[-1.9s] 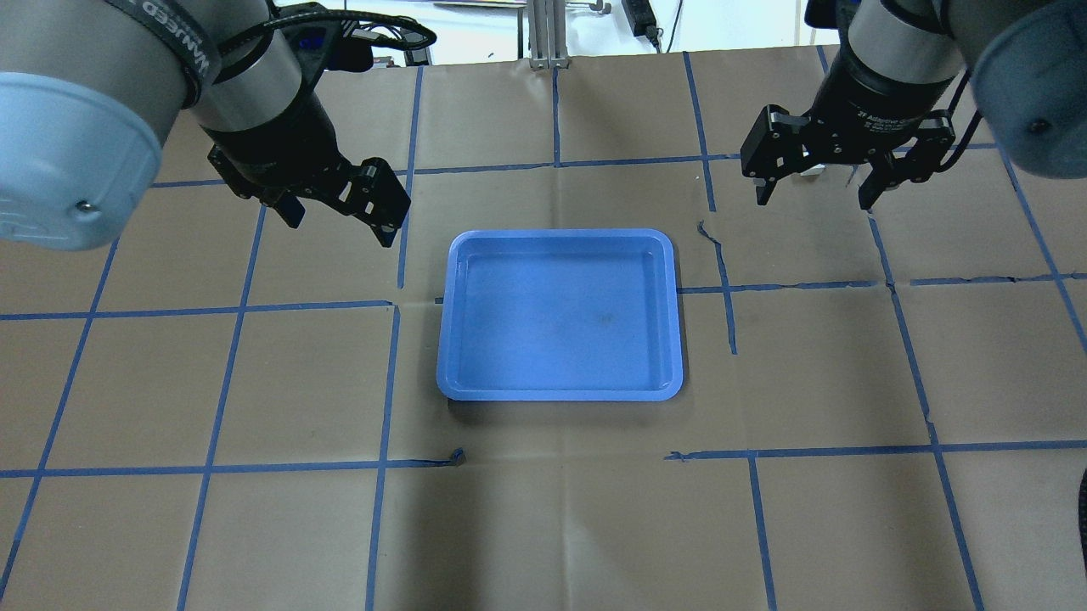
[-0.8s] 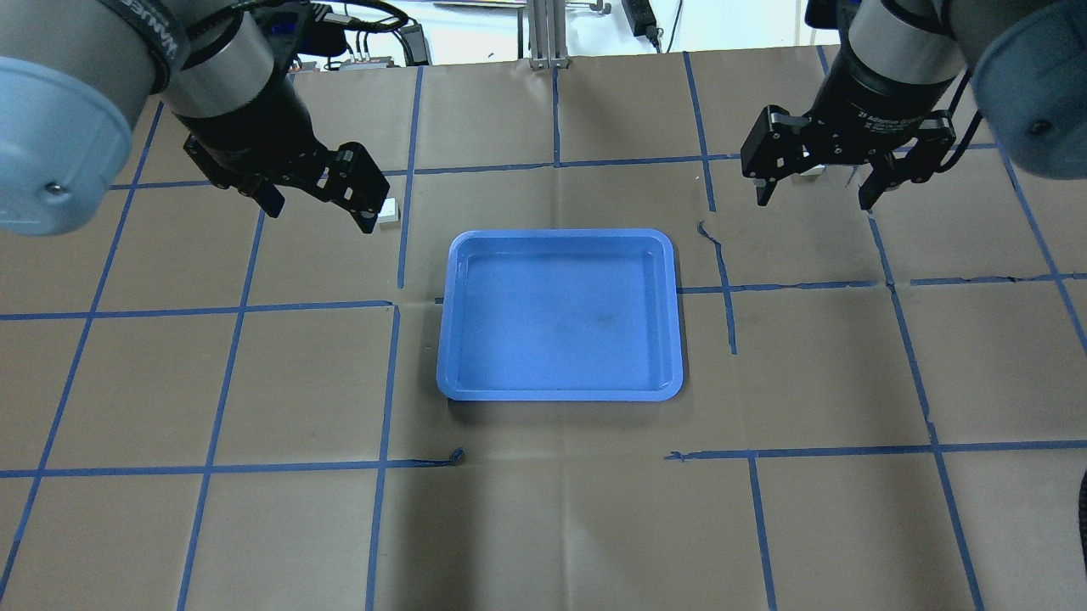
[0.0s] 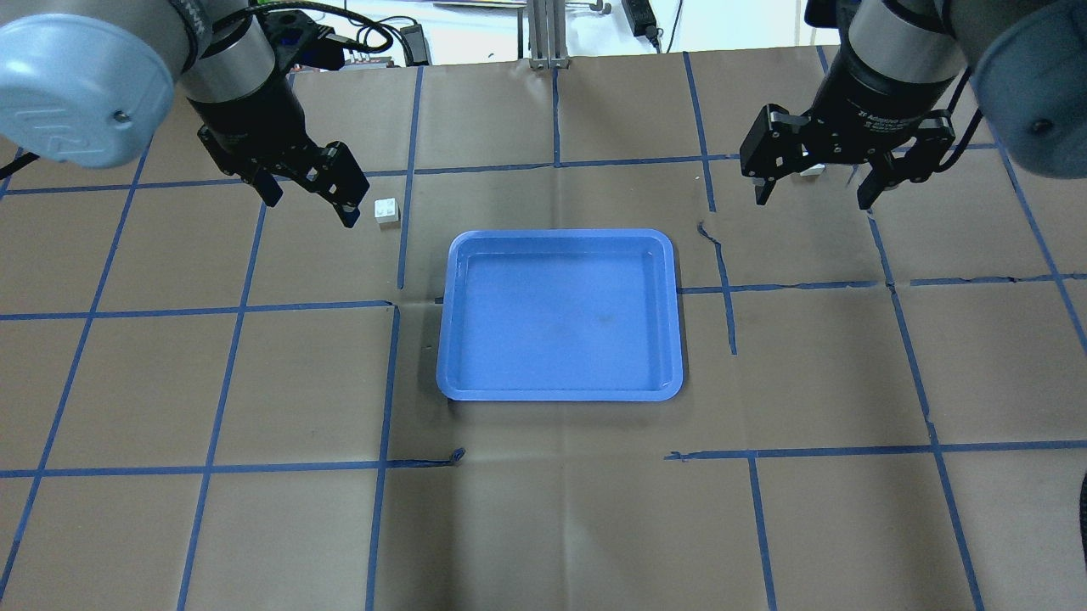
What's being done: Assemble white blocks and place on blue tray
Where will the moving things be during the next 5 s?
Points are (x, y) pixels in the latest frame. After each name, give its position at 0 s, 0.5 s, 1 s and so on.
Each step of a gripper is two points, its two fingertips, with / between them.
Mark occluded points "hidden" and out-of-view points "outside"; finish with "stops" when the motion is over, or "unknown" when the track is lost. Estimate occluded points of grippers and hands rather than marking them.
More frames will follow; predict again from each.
white block: (387, 212) (387, 212) (387, 212) (387, 212) (387, 212) (387, 211) (386, 208) (407, 208) (449, 225) (504, 291) (534, 311)
robot's left gripper: (283, 204)/(353, 222) (315, 200)/(374, 211) (324, 173)/(369, 199) (344, 161)/(368, 204) (363, 171)/(372, 216) (375, 191)/(381, 231) (380, 204)/(382, 225) (384, 198)/(385, 216) (442, 220)/(443, 238) (495, 285)/(496, 305) (525, 305)/(527, 325)
robot's right gripper: (762, 198)/(856, 203) (761, 199)/(853, 197) (770, 212)/(849, 182) (802, 216)/(854, 160) (904, 209)/(908, 141) (976, 149)/(950, 85) (936, 98)/(912, 41) (866, 129)/(848, 79) (843, 166)/(829, 121) (832, 188)/(819, 144) (832, 185)/(820, 140)

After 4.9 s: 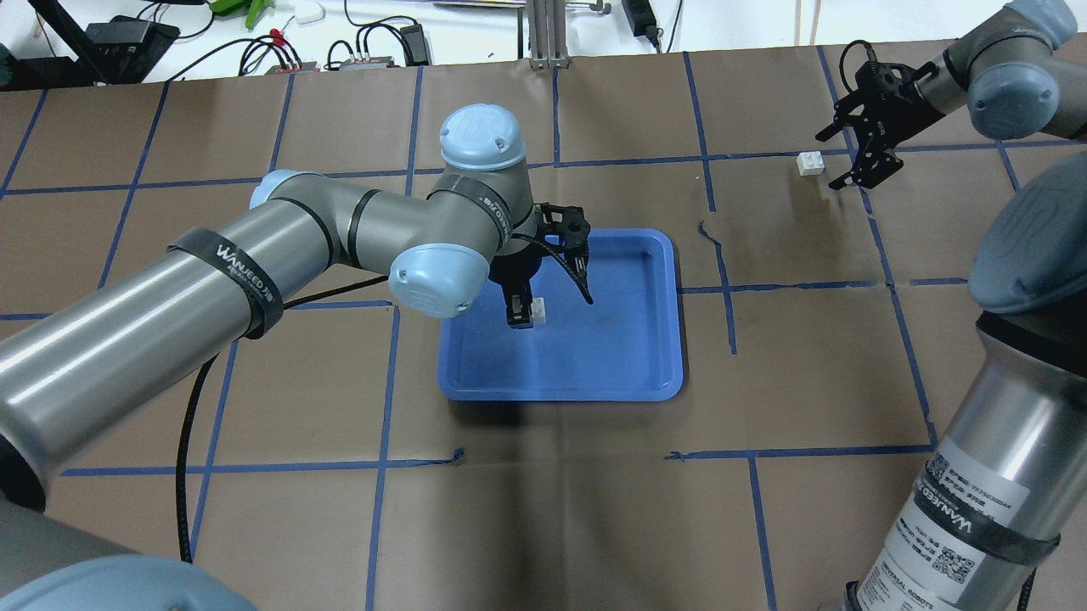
white block: (810, 163) (810, 165) (810, 166) (812, 165) (818, 146) (811, 138) (758, 174) (701, 212) (630, 257) (596, 288) (573, 309)
robot's left gripper: (523, 303)/(525, 323) (529, 313)/(531, 333) (528, 293)/(531, 325) (509, 261)/(515, 314) (440, 249)/(452, 304) (385, 259)/(421, 306) (344, 251)/(410, 272) (332, 242)/(406, 248) (316, 234)/(390, 238) (307, 224)/(383, 227) (293, 235)/(375, 237)
robot's right gripper: (832, 184)/(820, 140) (829, 187)/(818, 144) (822, 181)/(816, 155) (822, 172)/(818, 154) (829, 154)/(825, 136) (831, 136)/(825, 116) (780, 171)/(772, 150) (712, 224)/(707, 202) (635, 271)/(635, 248) (598, 309)/(599, 286) (581, 322)/(582, 300)

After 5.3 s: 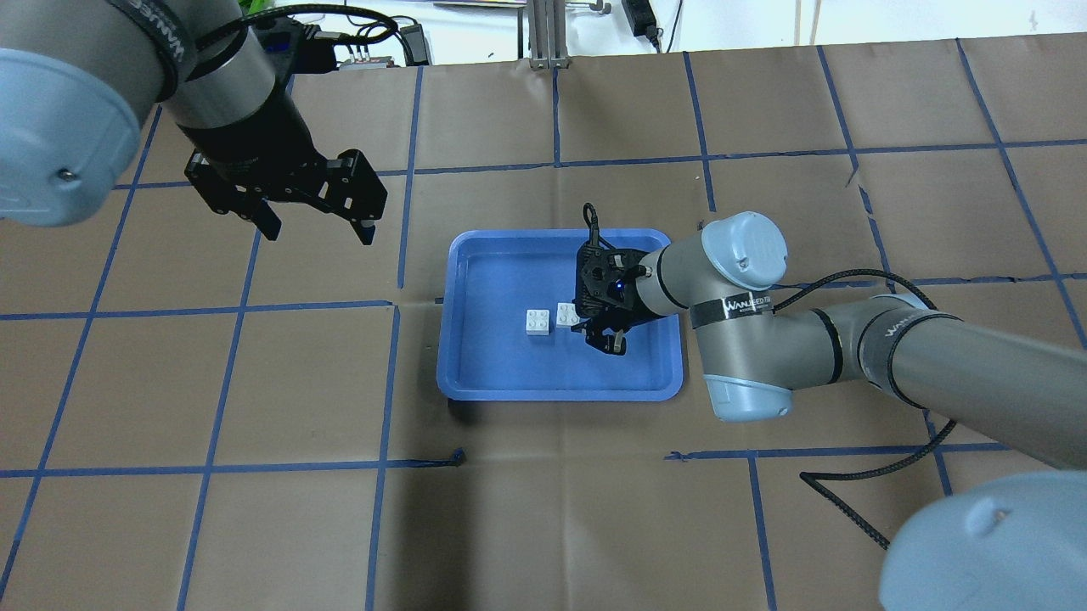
robot's left gripper: (284, 234)/(369, 236) (285, 213)/(371, 217) (291, 205)/(376, 208) stops
robot's right gripper: (577, 327)/(578, 305) (573, 331)/(574, 309) (573, 334)/(574, 312) (570, 335)/(571, 313) (570, 336)/(570, 314) (569, 338)/(570, 316) (566, 342)/(567, 318) (566, 350)/(569, 294) (565, 329)/(572, 272) (584, 312)/(596, 257) (628, 271)/(647, 219)

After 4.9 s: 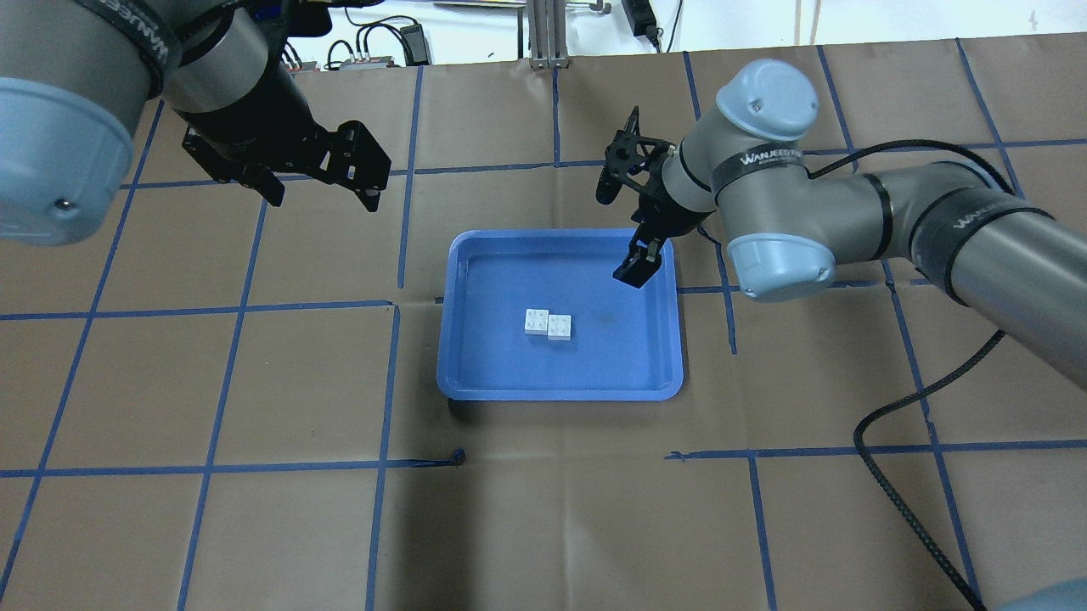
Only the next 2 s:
robot's right gripper: (619, 278)/(636, 225) (674, 238)/(714, 194) (726, 222)/(798, 198) (740, 194)/(825, 187) (751, 186)/(841, 180)

